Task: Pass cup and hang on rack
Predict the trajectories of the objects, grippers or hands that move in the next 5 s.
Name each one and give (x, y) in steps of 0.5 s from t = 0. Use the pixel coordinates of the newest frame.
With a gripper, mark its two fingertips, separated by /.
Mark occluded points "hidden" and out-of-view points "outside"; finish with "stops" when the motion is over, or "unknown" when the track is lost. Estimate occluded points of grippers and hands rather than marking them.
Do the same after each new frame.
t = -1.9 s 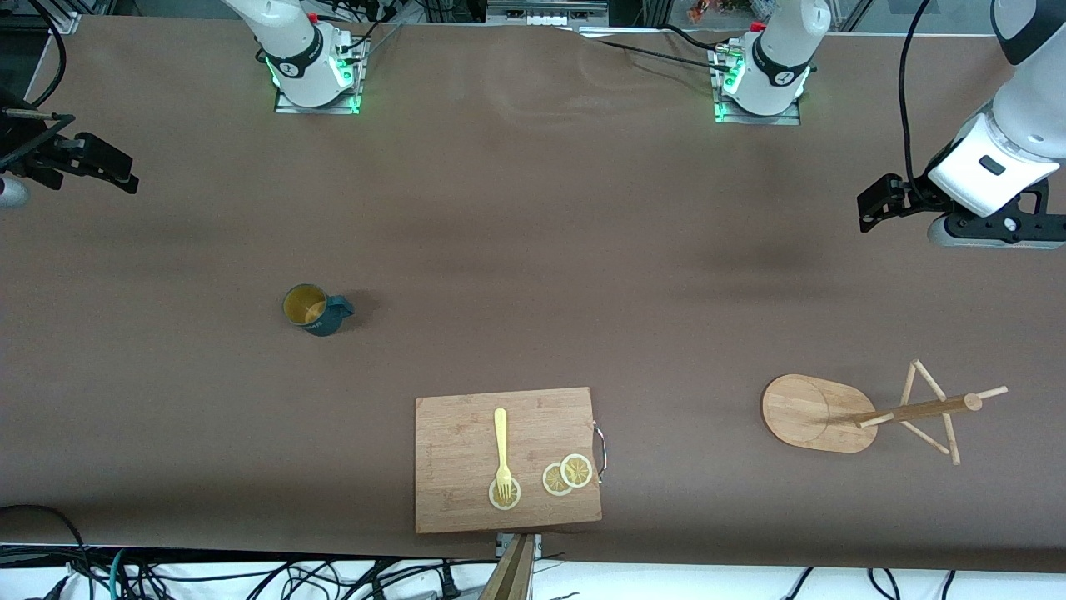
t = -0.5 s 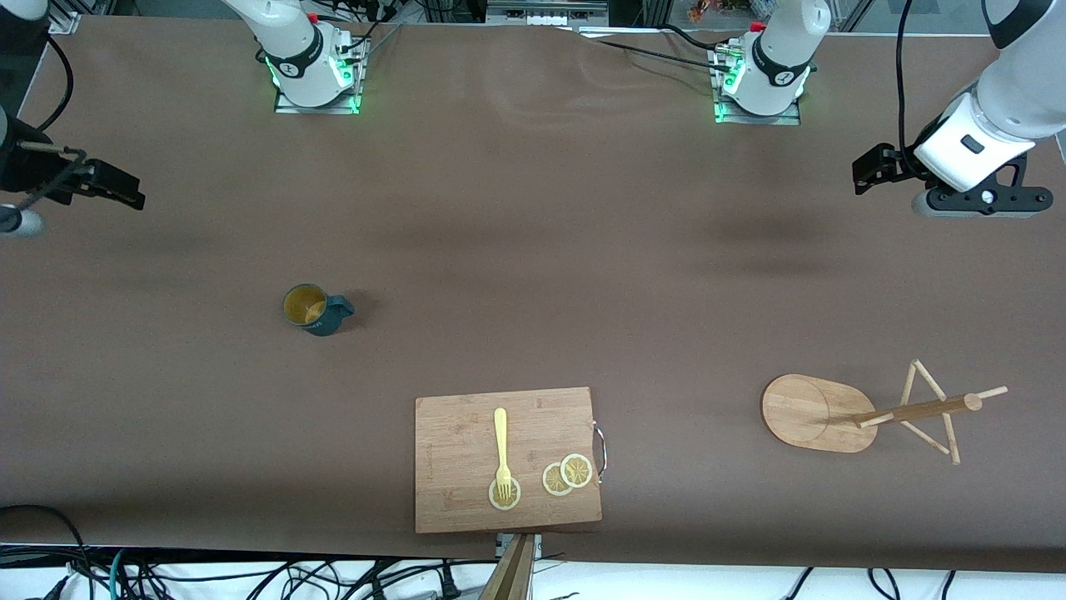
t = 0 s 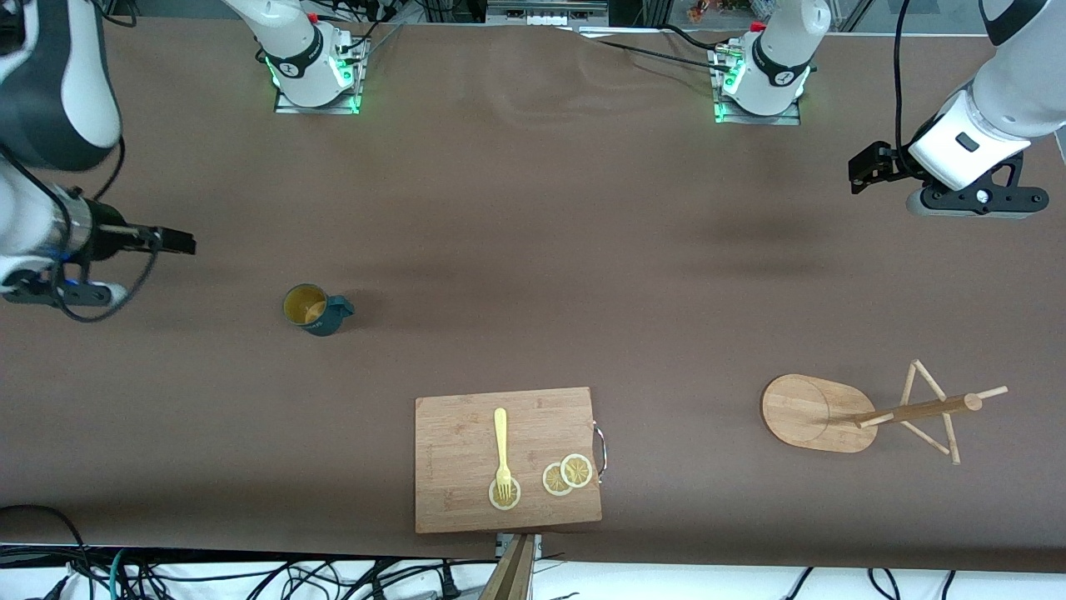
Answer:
teal mug with yellow interior: (315, 310) (315, 310) (315, 310) (335, 316) (355, 322) (376, 328) (469, 300) (570, 269) (602, 259) stops
robot's left gripper: (856, 187)/(921, 189) (857, 184)/(922, 188) (918, 182)/(985, 197) (909, 191)/(966, 219) (885, 206)/(925, 245) (876, 221)/(898, 266) (848, 216)/(854, 262) (801, 215)/(797, 259) (747, 219)/(739, 261) (691, 215)/(679, 255) (667, 208)/(653, 247)
robot's right gripper: (131, 244)/(189, 247) (211, 290)/(261, 293) (244, 300)/(291, 302) (261, 305)/(303, 307) (292, 308)/(299, 308) (336, 326)/(338, 326) (477, 297)/(479, 297) (554, 270)/(556, 270) (587, 244)/(589, 244) (584, 238)/(600, 242) (546, 229)/(594, 238)

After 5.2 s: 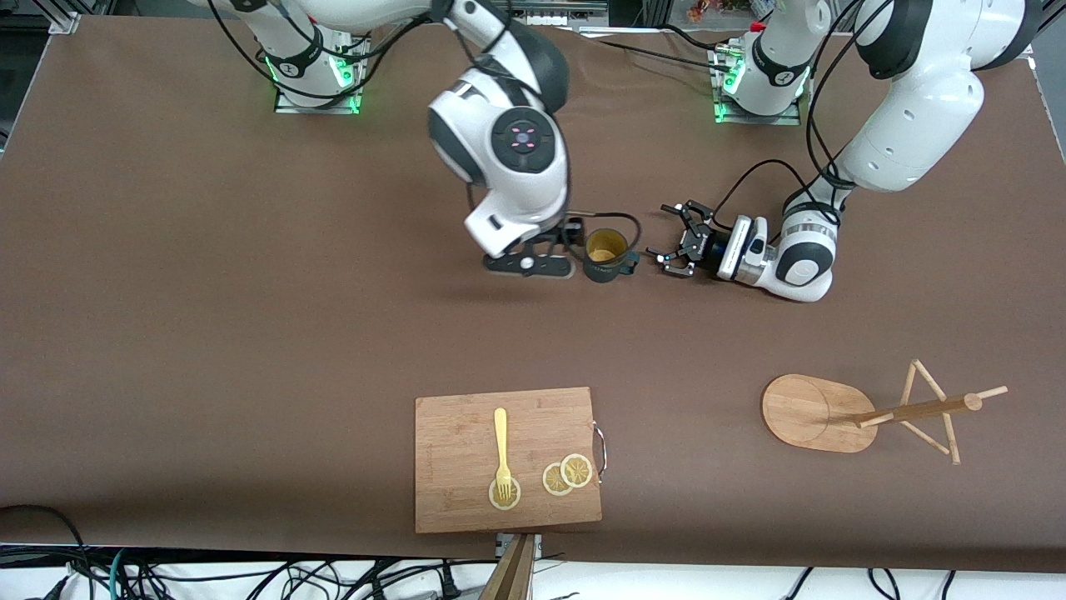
teal mug with yellow interior: (608, 257) (608, 257) (608, 257) (608, 257) (623, 263) (639, 271) (665, 277) (737, 280) (809, 284) (879, 290) (931, 321)
robot's left gripper: (659, 209)/(645, 248) (646, 225)/(635, 264) (662, 246)/(653, 286) (647, 247)/(638, 286) (629, 245)/(620, 281) (620, 262)/(618, 271) (688, 277)/(687, 287) (786, 256)/(783, 267) (863, 253)/(856, 262) (891, 284)/(882, 292) (948, 312)/(936, 317)
robot's right gripper: (513, 241)/(564, 246) (376, 284)/(436, 277) (207, 303)/(274, 291) (60, 237)/(138, 235) (28, 205)/(104, 207) (24, 194)/(99, 195) (25, 195)/(100, 196) (23, 196)/(98, 197) (19, 199)/(94, 200) stops

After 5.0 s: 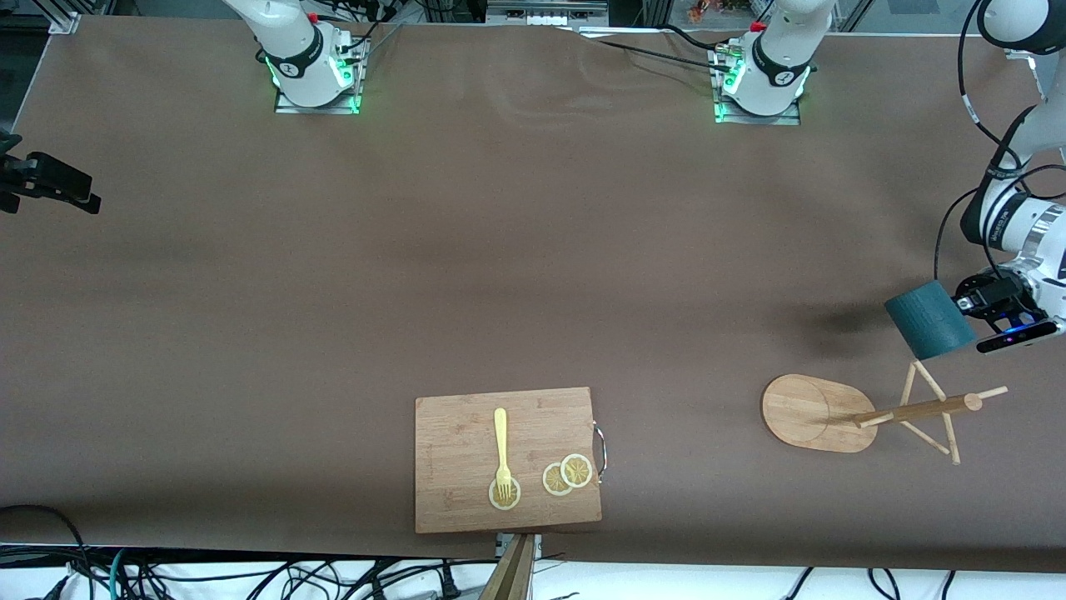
teal mug with yellow interior: (931, 320) (931, 328) (898, 316) (900, 339) (916, 365) stops
robot's left gripper: (946, 310)/(933, 315) (943, 318)/(931, 322) (909, 307)/(898, 311) (918, 325)/(906, 328) (944, 363)/(931, 363) (941, 368)/(928, 368) (941, 369)/(928, 369) (937, 371)/(924, 370) (939, 367)/(928, 365) (944, 366)/(935, 362) (947, 366)/(939, 361)

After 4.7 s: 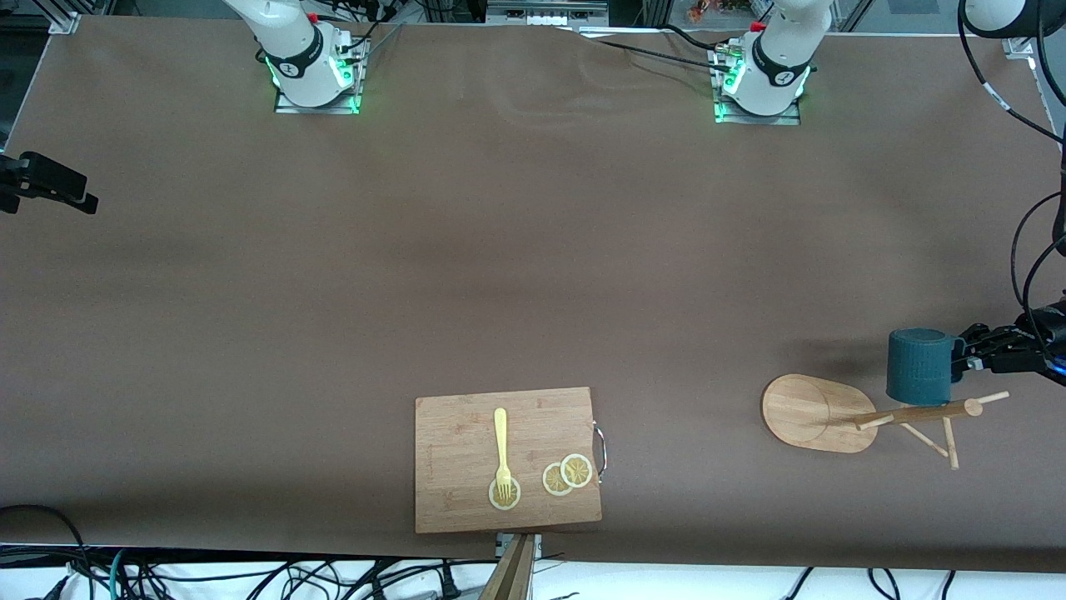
teal mug with yellow interior: (921, 367) (924, 365) (924, 367) (927, 370) (929, 370) (932, 369) (935, 369) (944, 371) (941, 372) (926, 371) (911, 369)
robot's left gripper: (947, 367)/(939, 362) (952, 366)/(947, 360) (943, 366)/(941, 361) (927, 371)/(927, 370) (930, 370)/(931, 368) (943, 376)/(945, 357) (951, 375)/(954, 351) (966, 374)/(967, 350) (989, 370)/(989, 346) stops

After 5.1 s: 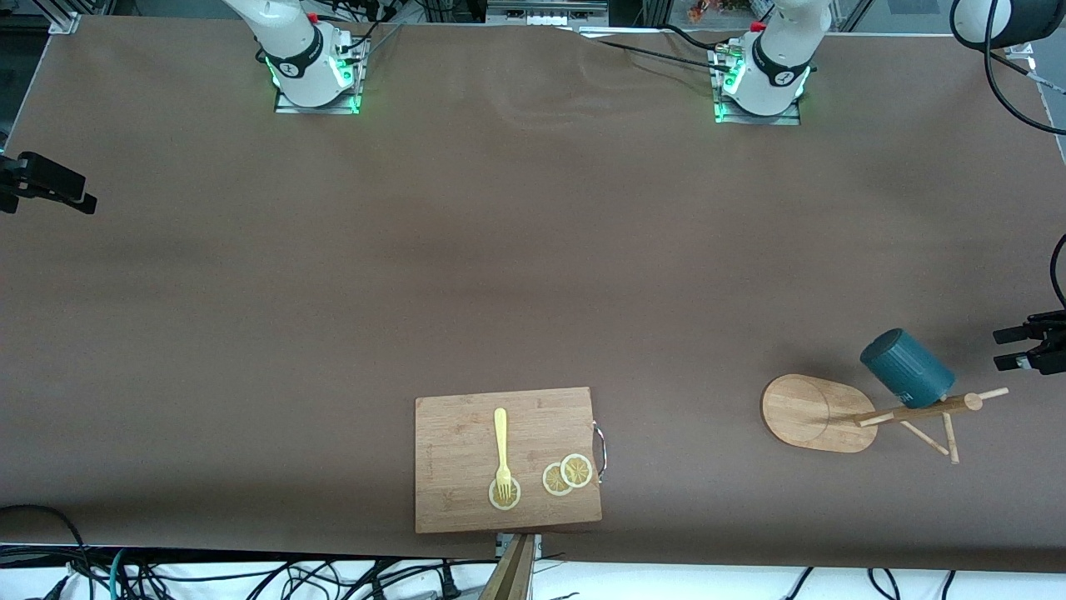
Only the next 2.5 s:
robot's left gripper: (995, 363)/(993, 338) (1019, 338)/(1029, 324) (1063, 316)/outside outside (1049, 289)/outside (978, 269)/(1053, 264)

